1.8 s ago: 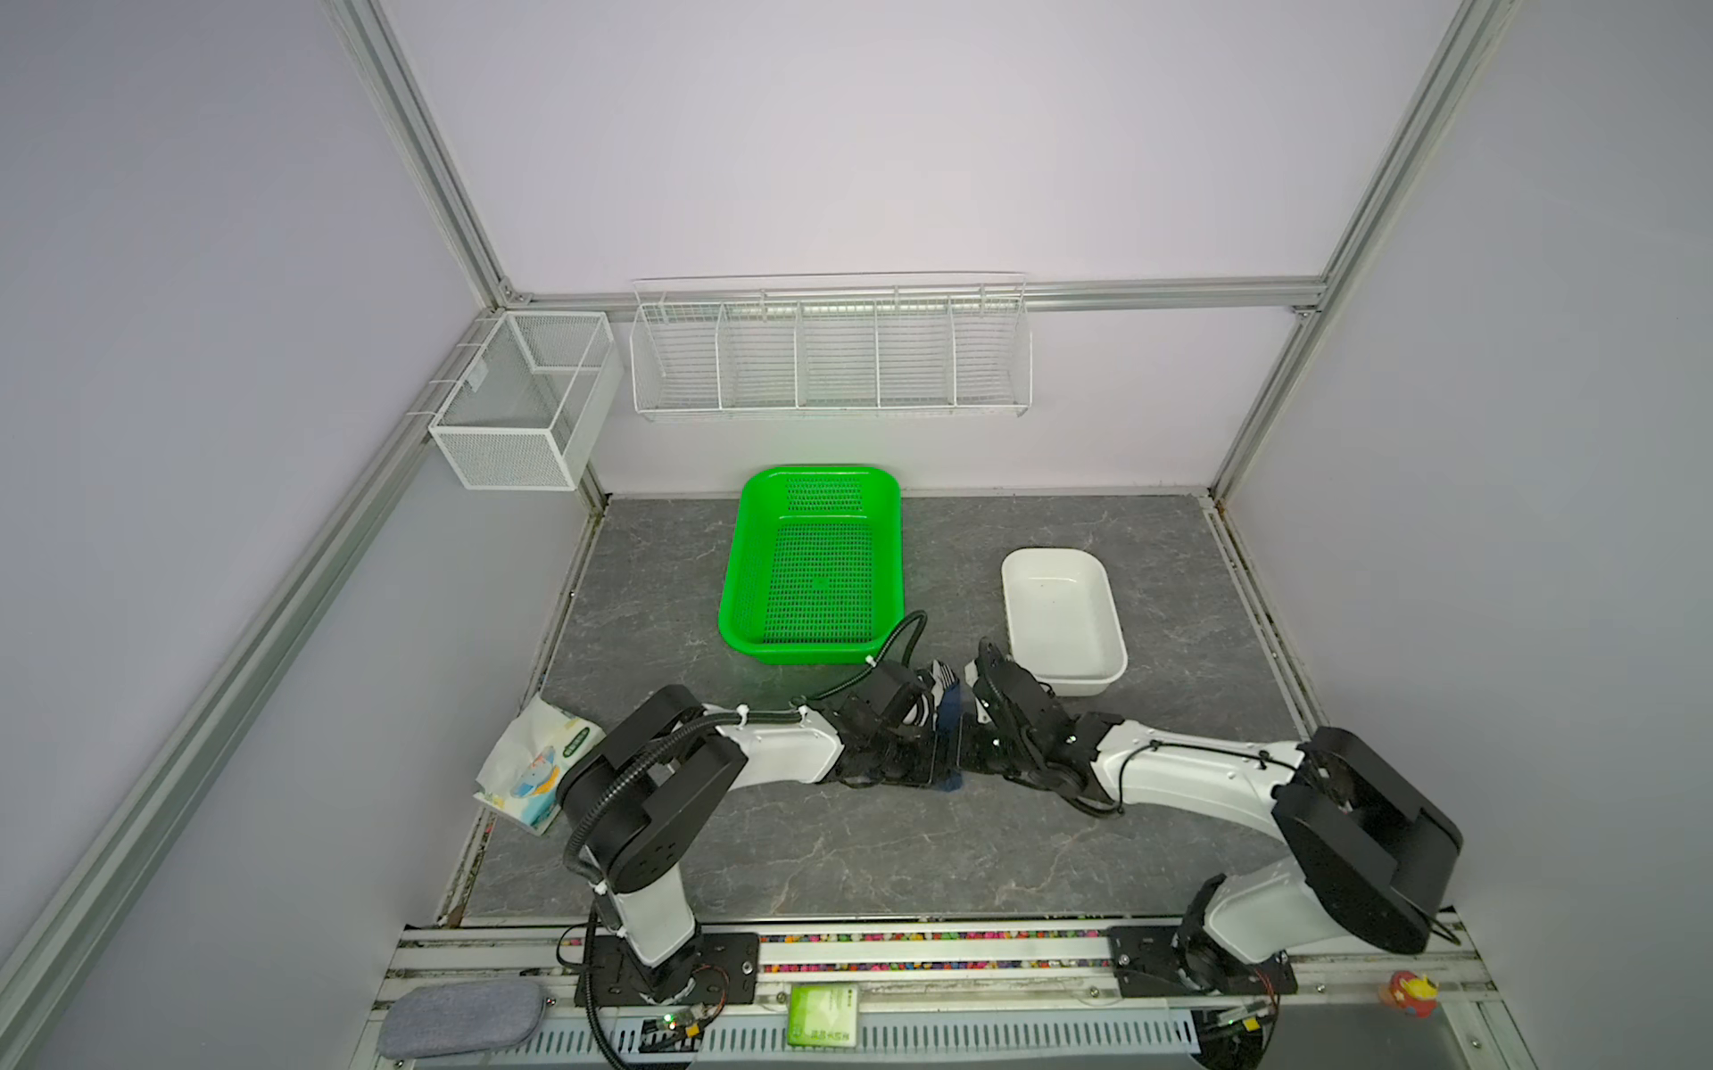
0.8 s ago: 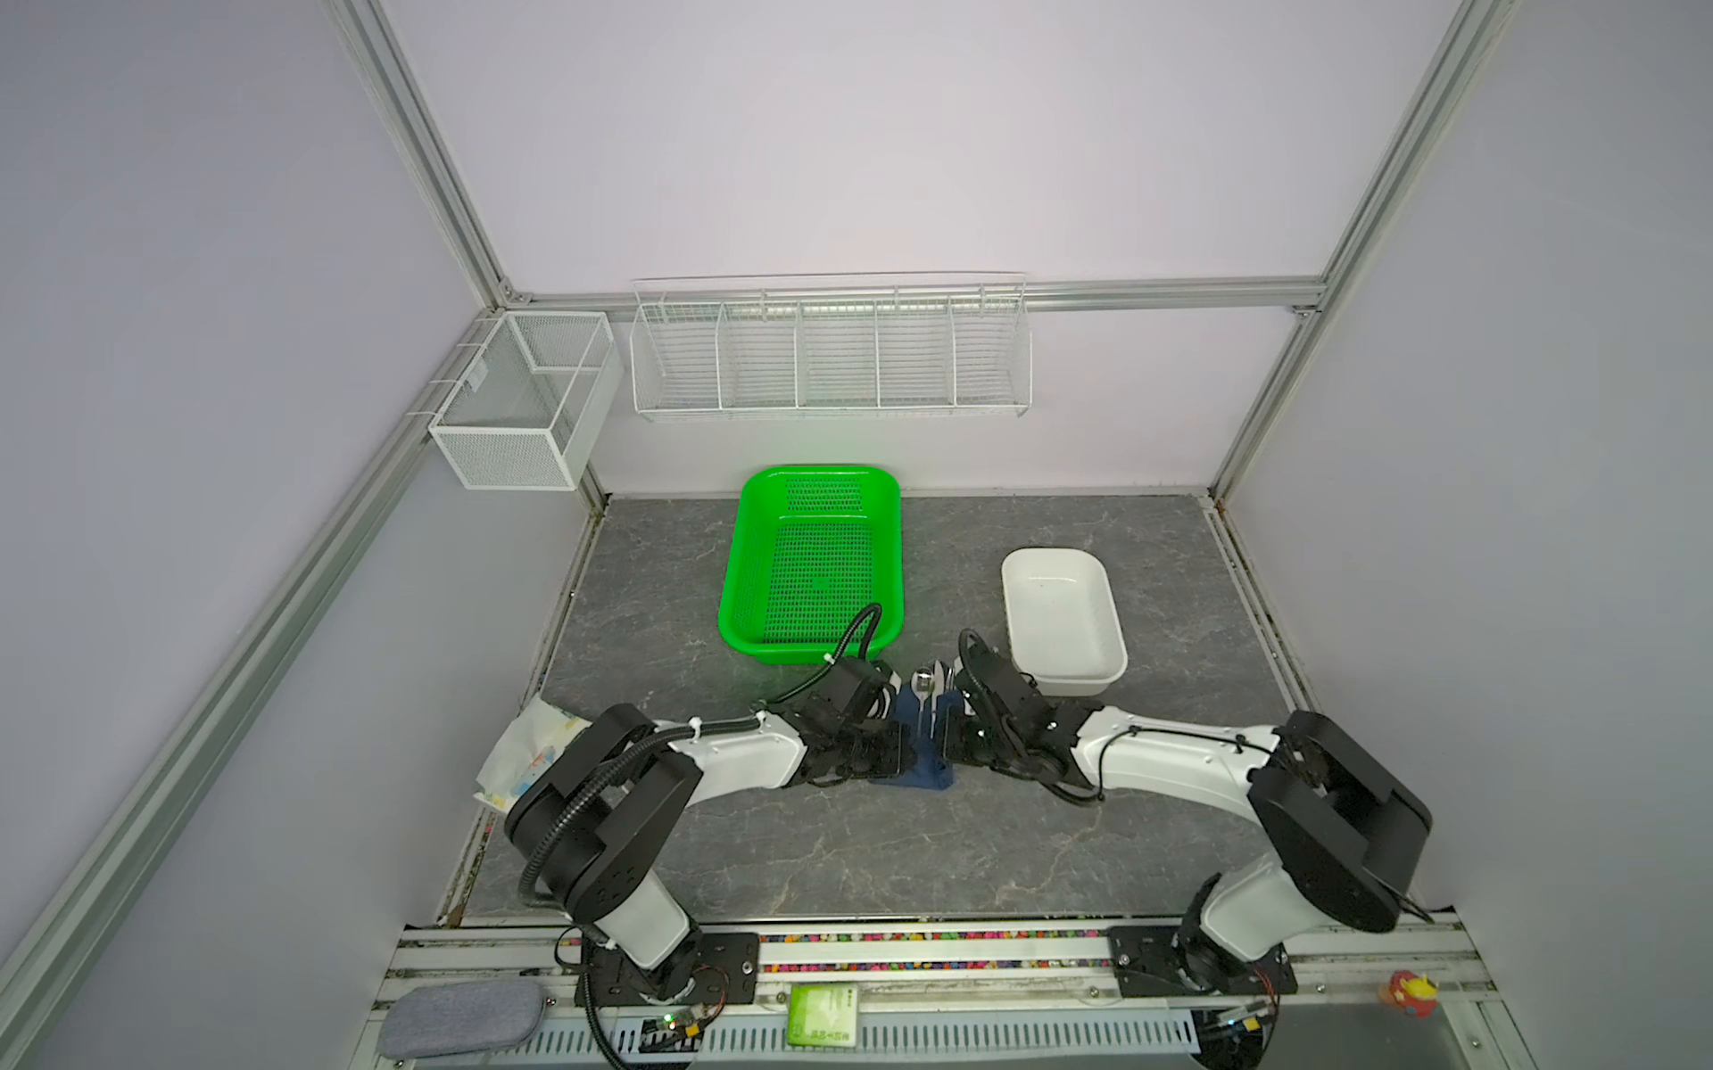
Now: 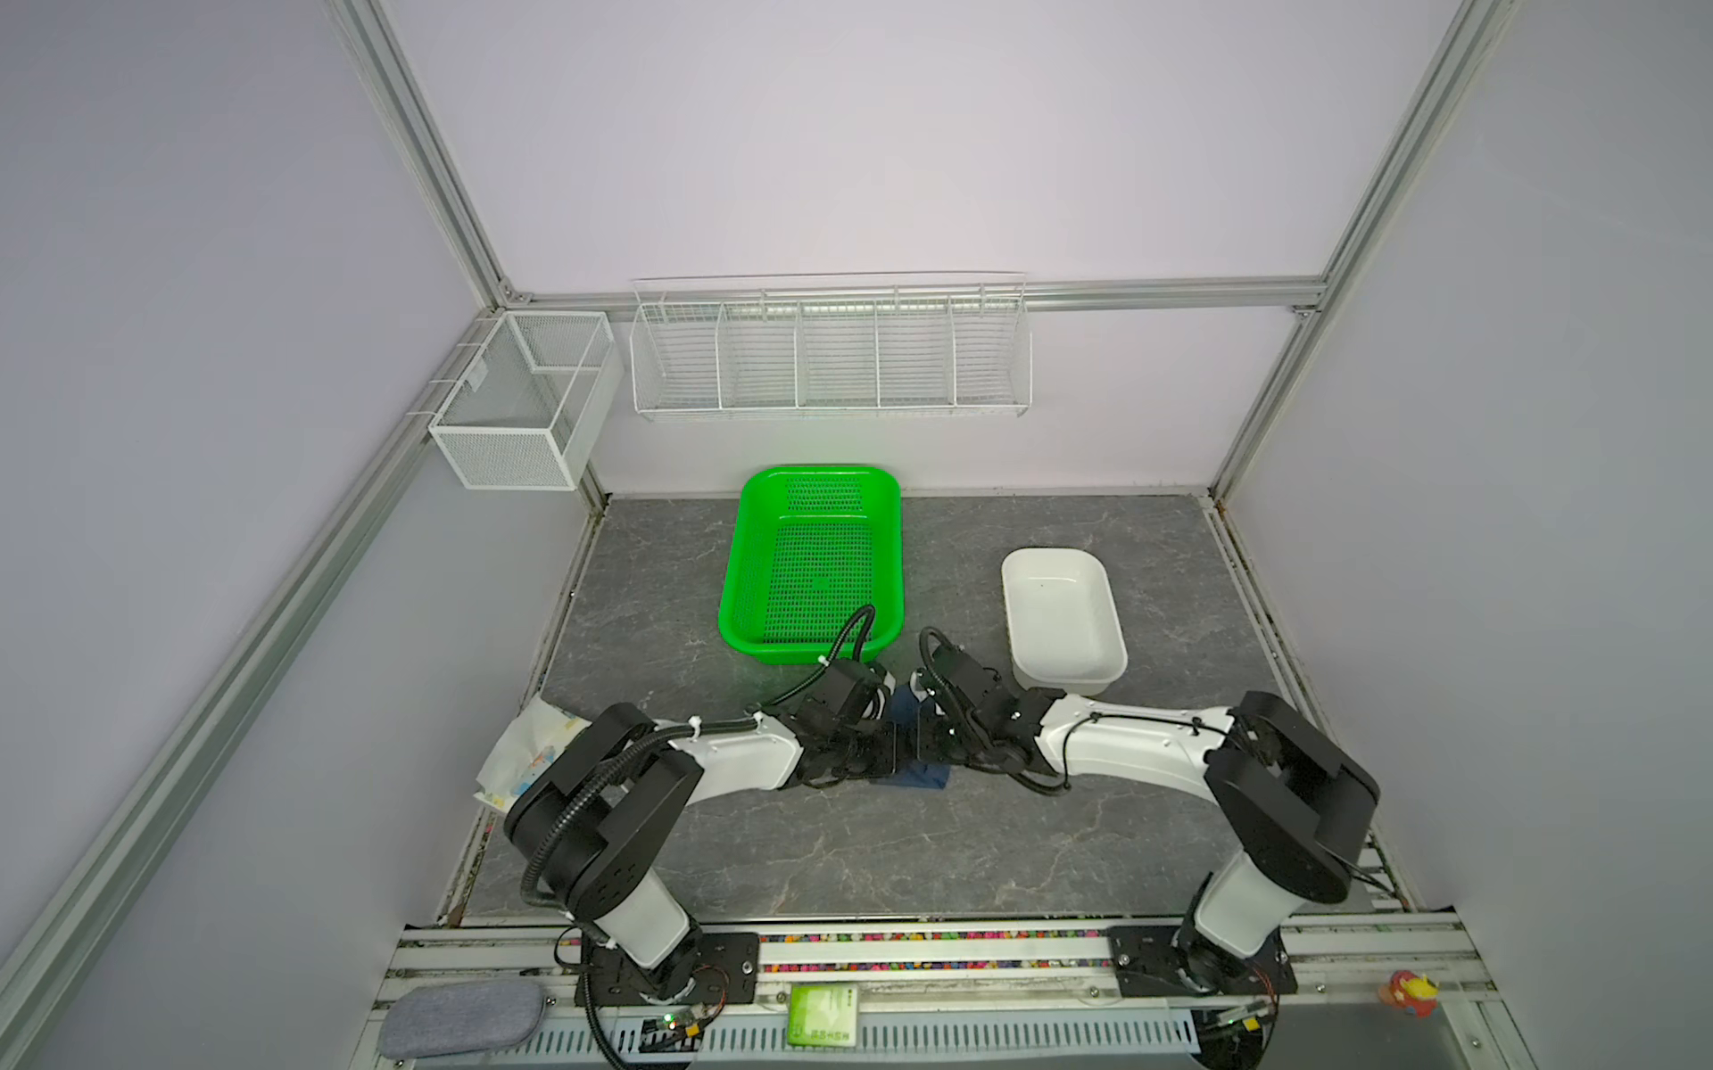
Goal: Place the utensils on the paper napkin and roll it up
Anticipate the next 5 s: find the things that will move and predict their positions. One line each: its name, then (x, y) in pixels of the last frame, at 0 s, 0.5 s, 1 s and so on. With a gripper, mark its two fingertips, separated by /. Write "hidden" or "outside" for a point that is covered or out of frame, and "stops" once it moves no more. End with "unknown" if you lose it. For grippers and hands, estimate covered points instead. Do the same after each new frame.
robot's left gripper: (907, 759)/(910, 759) (886, 727)/(900, 724) (883, 720)/(911, 711) (893, 709)/(919, 700) (885, 710)/(912, 702) (890, 713)/(915, 706) (893, 712)/(913, 706) (900, 709)/(907, 707) (880, 718)/(906, 709) (890, 716)/(914, 707) (885, 732)/(896, 729)

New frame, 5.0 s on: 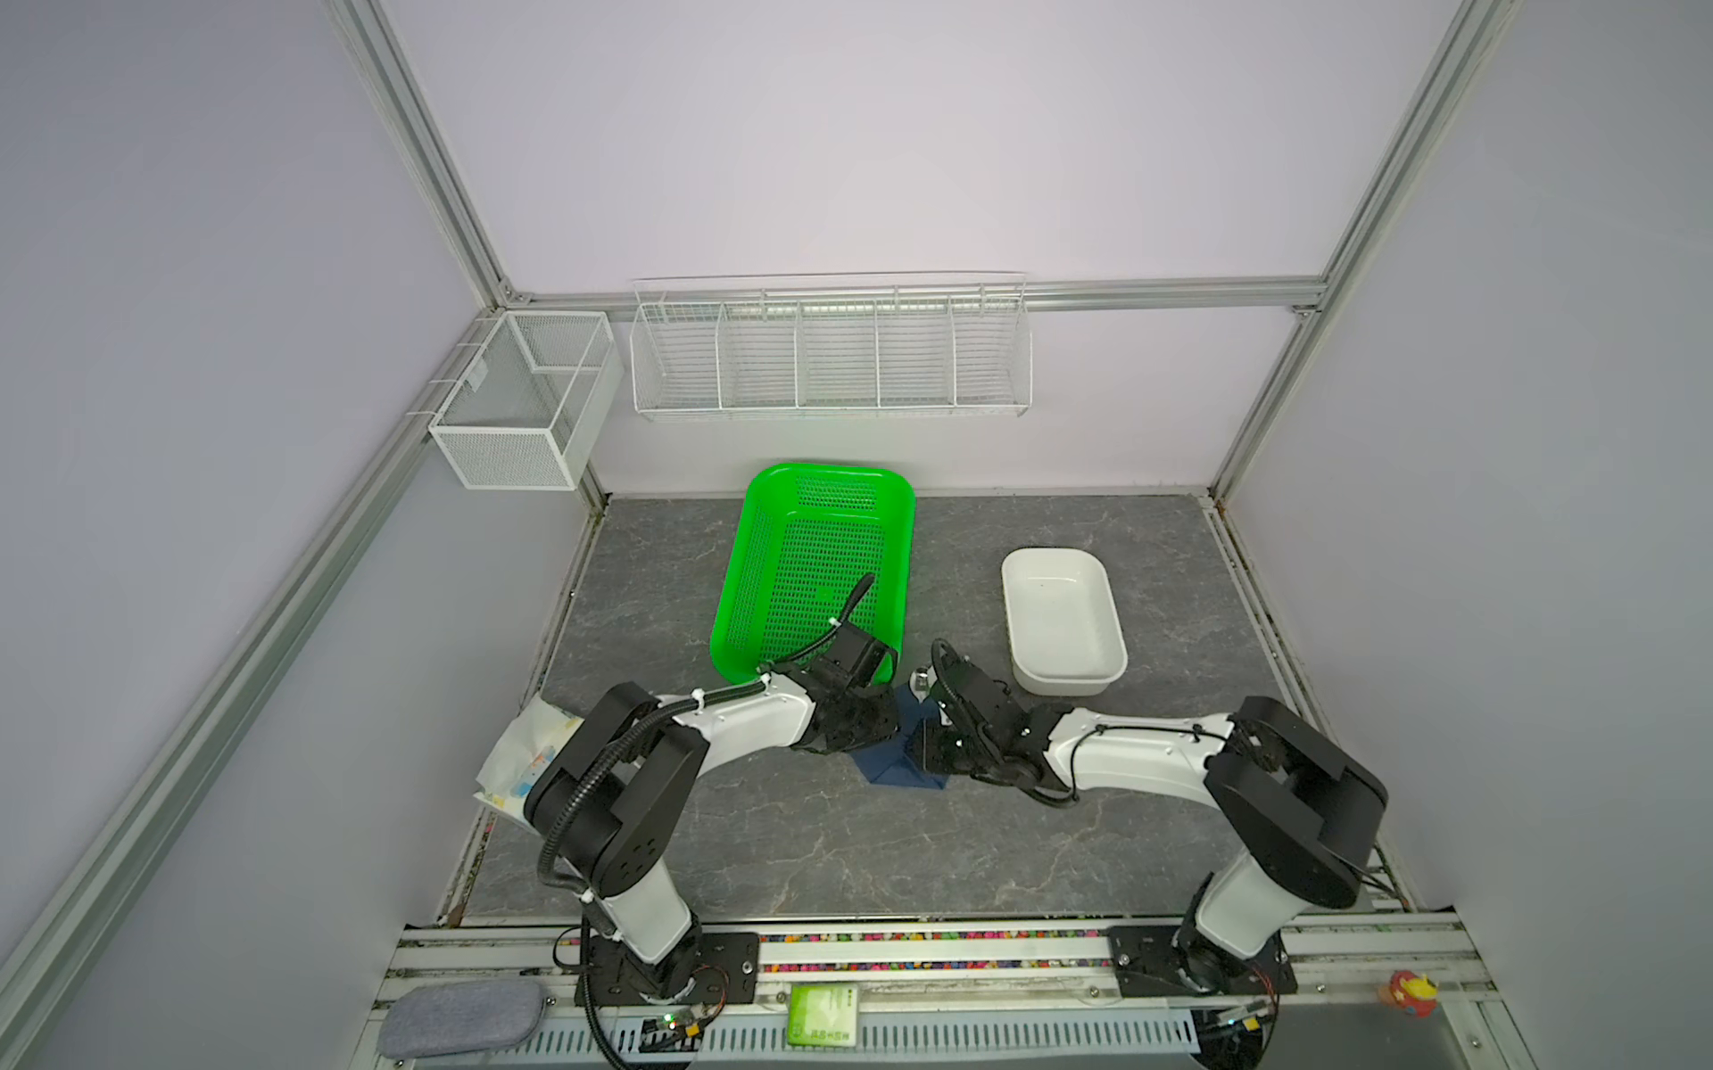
robot's left gripper: (885, 733)/(897, 729) (889, 727)/(892, 726) (885, 730)/(888, 729) (885, 730)/(888, 729) (884, 731)/(887, 730) (884, 731)/(887, 730) (883, 731)/(886, 730) (883, 732)/(886, 731) (883, 732)/(886, 731) (859, 721)/(885, 716) (812, 682)/(838, 675)
robot's right gripper: (905, 748)/(921, 750) (903, 747)/(927, 748) (930, 756)/(943, 757) (926, 770)/(931, 770) (923, 768)/(929, 769) (920, 782)/(927, 783) (925, 778)/(931, 779) (923, 766)/(930, 767) stops

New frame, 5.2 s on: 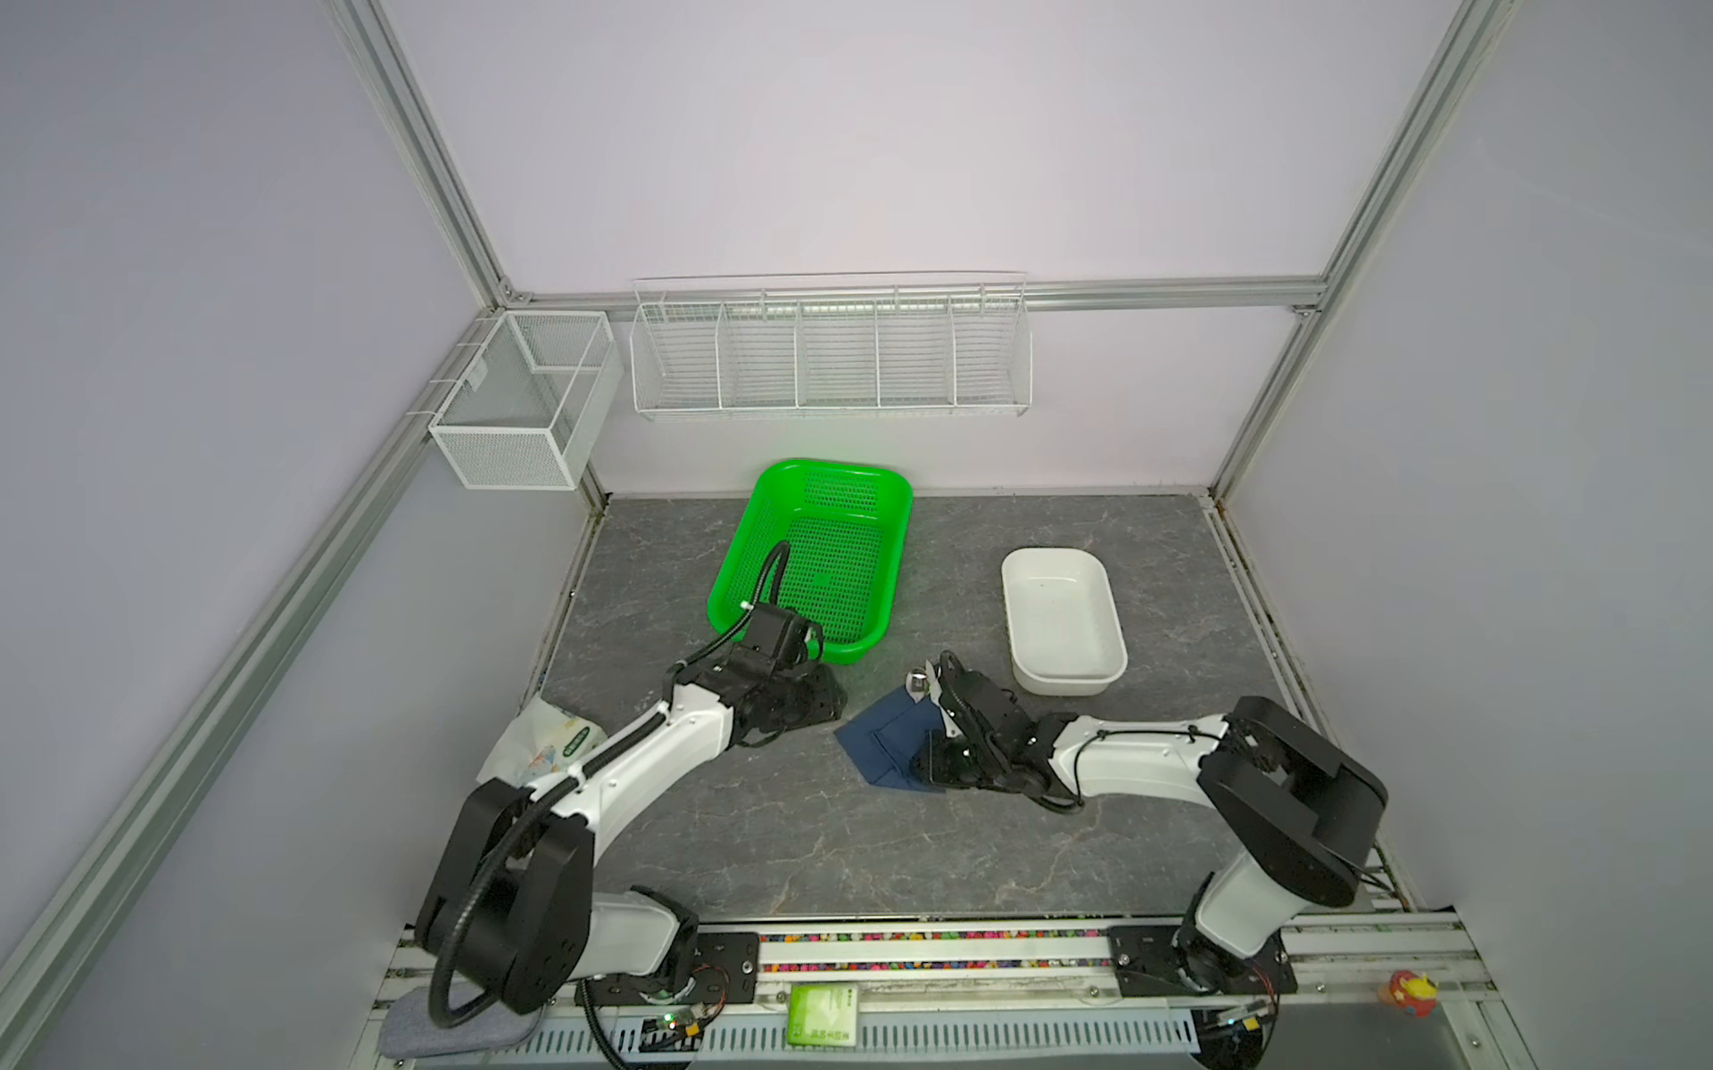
robot's left gripper: (816, 706)/(845, 699) (828, 757)/(854, 744) (843, 748)/(867, 733) (866, 748)/(887, 731) (874, 762)/(895, 740) (877, 755)/(892, 737) (882, 741)/(884, 739) (890, 736)/(892, 734) (888, 736)/(890, 735) (897, 734)/(899, 733) (919, 741)/(922, 740)

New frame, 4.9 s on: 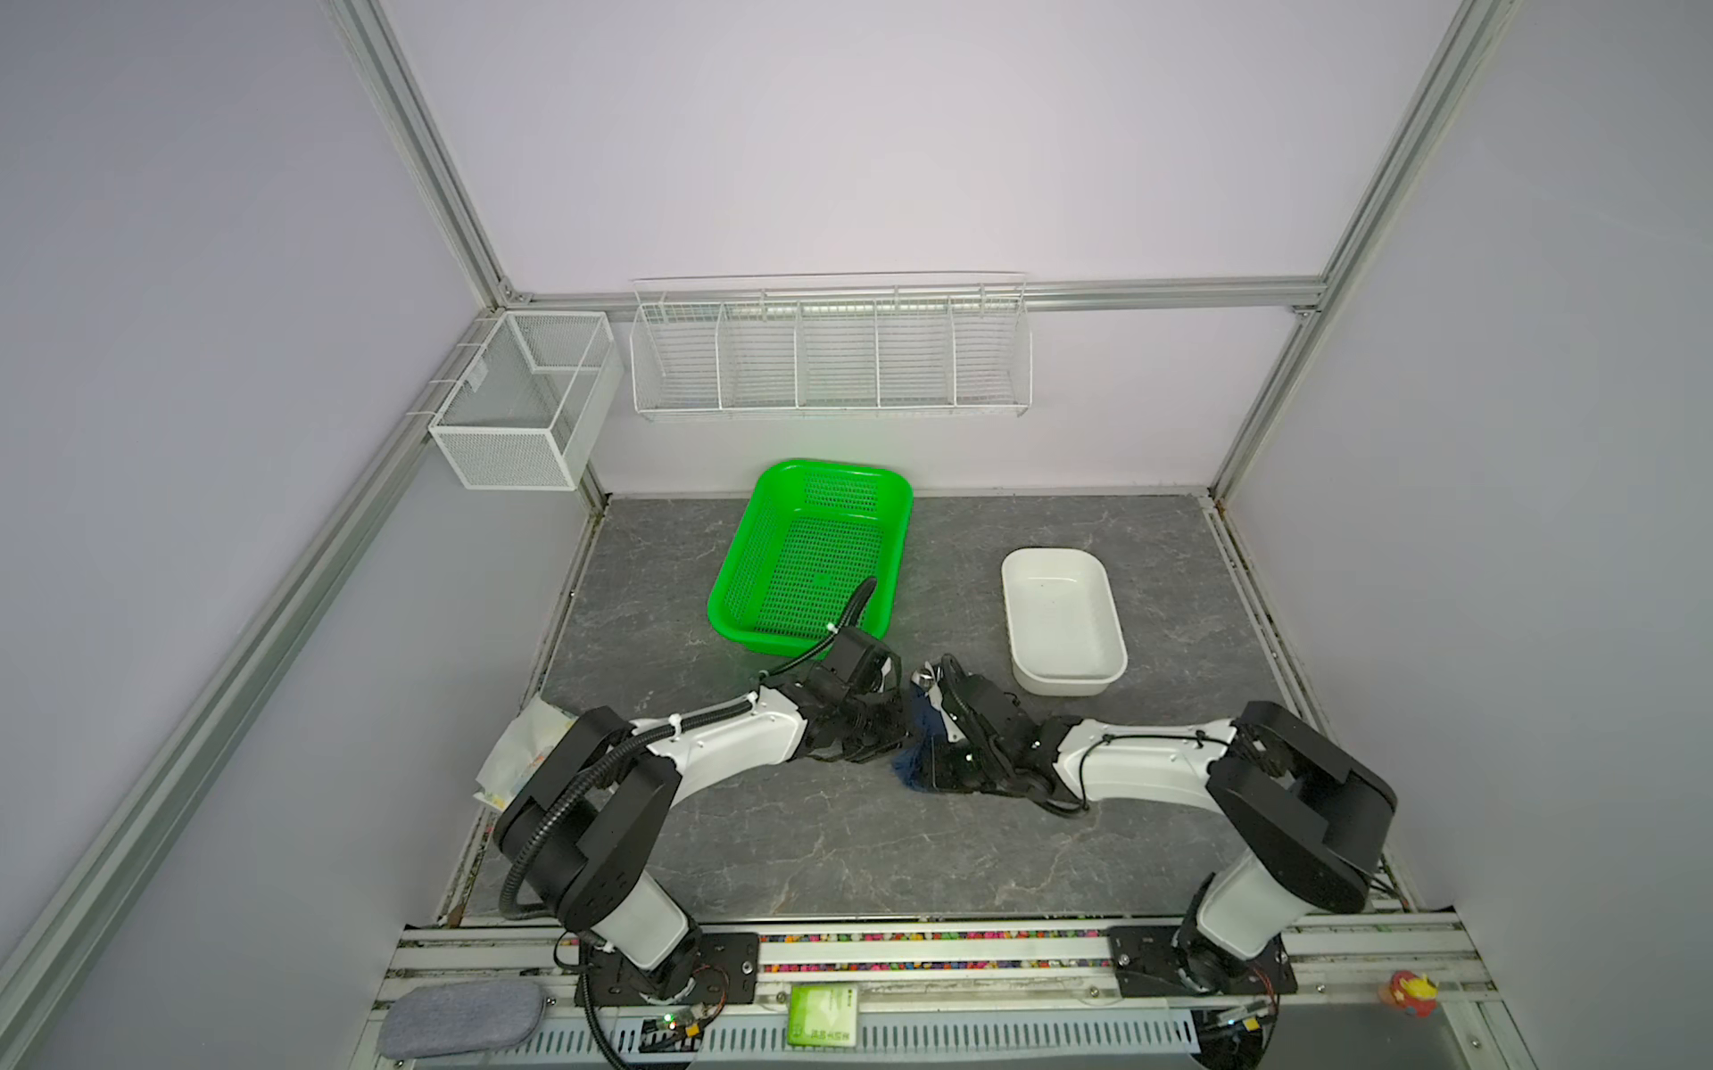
robot's right gripper: (911, 772)/(919, 773) (916, 772)/(926, 773) (925, 778)/(931, 778) (917, 780)/(922, 781) (931, 775)/(942, 777) (967, 746)/(974, 749) (948, 727)/(962, 735) (931, 704)/(954, 721) (929, 712)/(948, 727) (938, 718)/(942, 720) (952, 725)/(954, 726)

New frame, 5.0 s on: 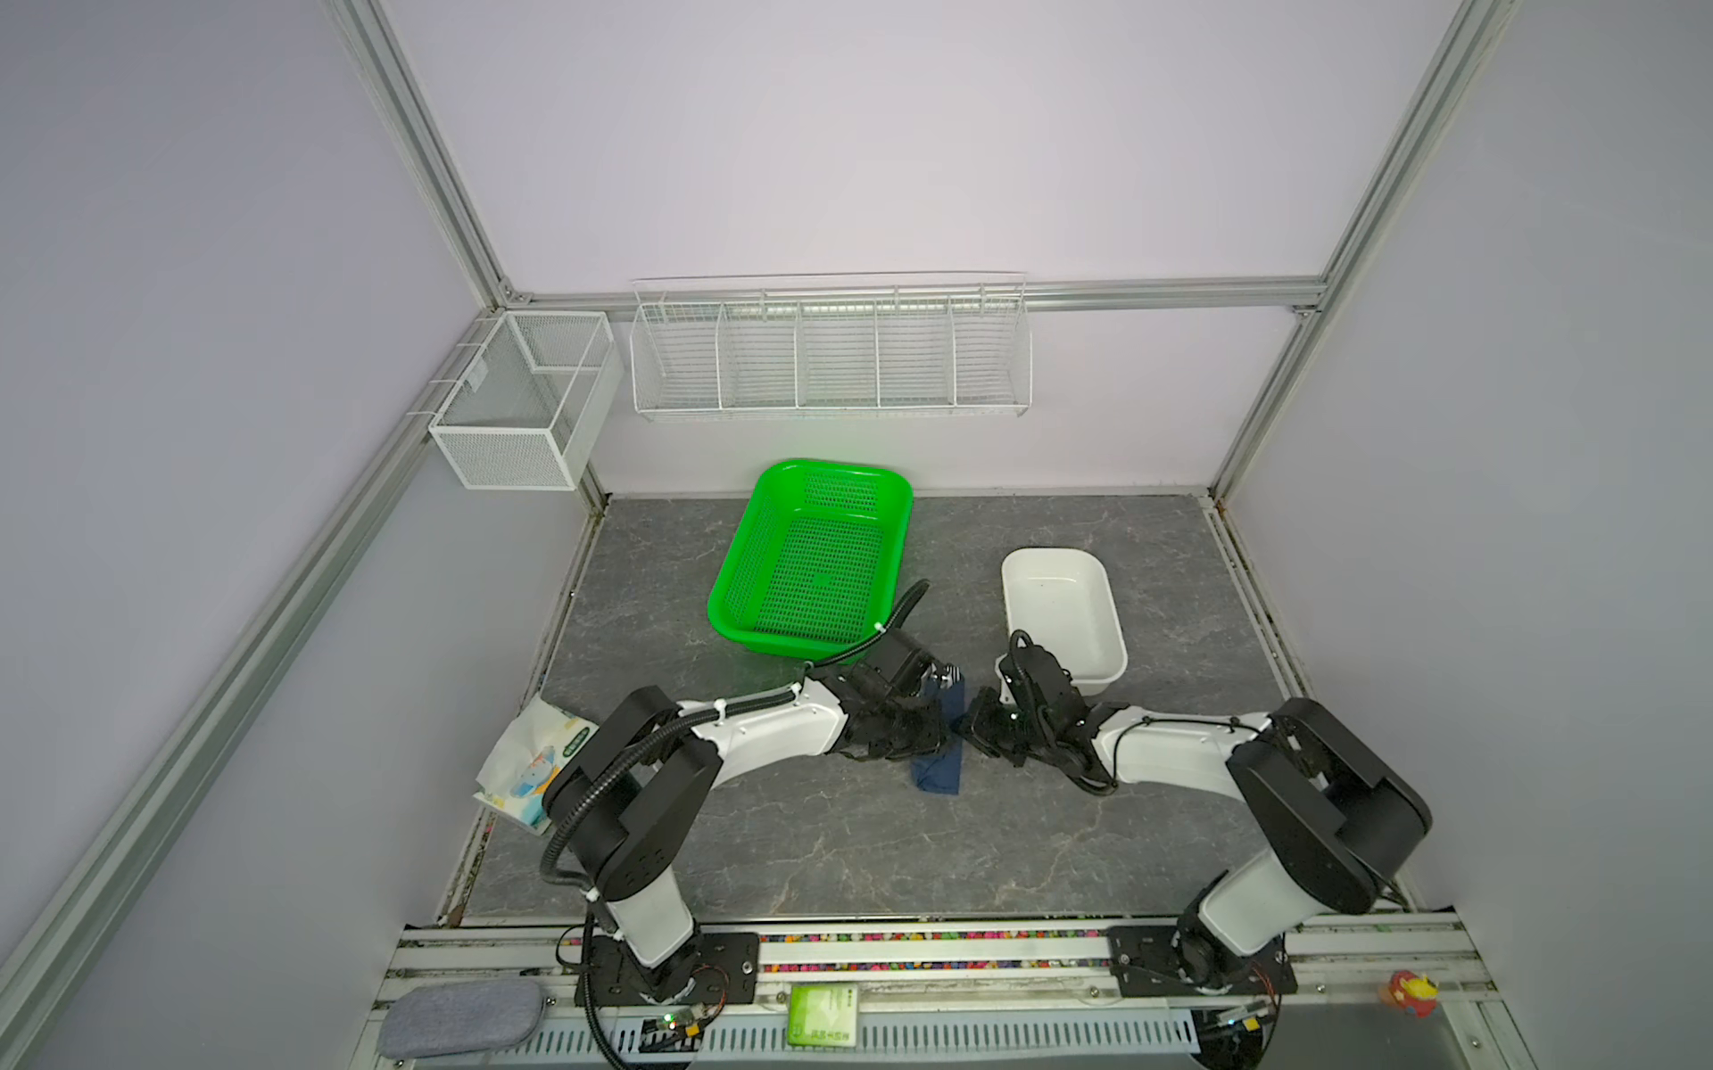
robot's left gripper: (932, 746)/(953, 743) (910, 743)/(949, 741) (893, 769)/(937, 774) (902, 767)/(936, 776) (912, 771)/(932, 777) (921, 770)/(925, 771) (921, 769)/(924, 771) (920, 769)/(923, 771) (921, 768)/(924, 770) (920, 767)/(929, 771) (911, 759)/(935, 770)

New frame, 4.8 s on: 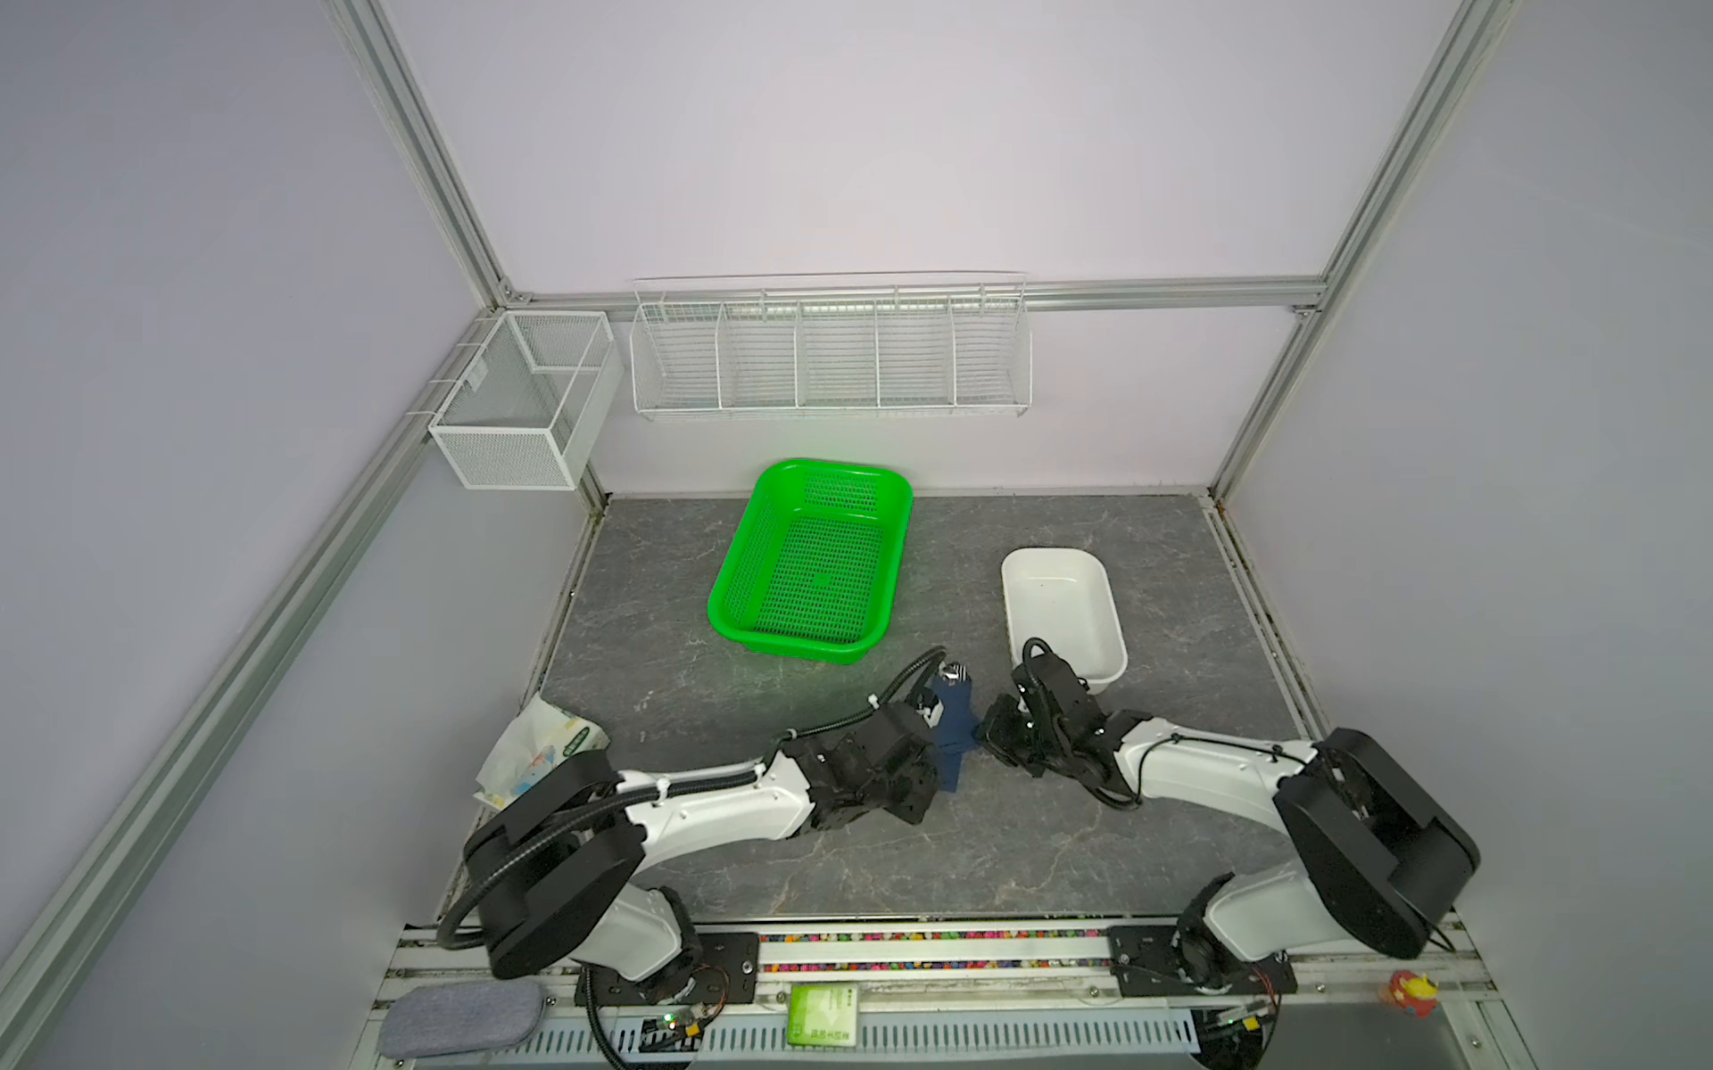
robot's left gripper: (912, 770)/(939, 784) (911, 737)/(923, 739) (941, 759)/(944, 759) (938, 782)/(941, 782) (923, 766)/(947, 769) (941, 766)/(946, 766) (942, 781)/(960, 785) (910, 758)/(941, 757) (920, 743)/(947, 740) stops

